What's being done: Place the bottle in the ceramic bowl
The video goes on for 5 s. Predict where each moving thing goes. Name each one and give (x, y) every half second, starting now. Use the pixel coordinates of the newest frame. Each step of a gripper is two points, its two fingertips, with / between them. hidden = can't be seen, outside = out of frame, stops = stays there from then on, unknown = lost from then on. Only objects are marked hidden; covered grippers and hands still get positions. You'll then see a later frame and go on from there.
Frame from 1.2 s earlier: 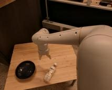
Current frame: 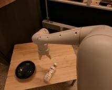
plastic bottle with white cap: (50, 73) (50, 73) (50, 73) (50, 73) (50, 73) (50, 73) (49, 73) (49, 74) (48, 74) (46, 74) (44, 69)
robot's right gripper: (40, 58)/(50, 57) (40, 58)/(50, 57) (40, 58)/(51, 58) (41, 58)/(52, 59) (43, 61)/(53, 62) (46, 65)/(56, 67) (45, 68)/(54, 70) (44, 69)/(54, 72) (44, 70)/(52, 72) (45, 71)/(47, 71) (45, 70)/(46, 70)

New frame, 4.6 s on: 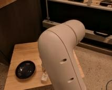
plastic bottle with white cap: (46, 74) (44, 68) (43, 62) (42, 58) (43, 57) (43, 56) (43, 56) (37, 58) (30, 60) (25, 63) (25, 62)
robot's right gripper: (45, 71)/(46, 71) (45, 69)/(45, 69) (43, 61)/(43, 61) (43, 56)/(44, 56) (43, 55)/(44, 55) (43, 55)/(44, 55) (43, 55)/(44, 55) (39, 55)/(40, 55) (28, 59)/(28, 59) (22, 63)/(24, 63) (21, 61)/(28, 61)

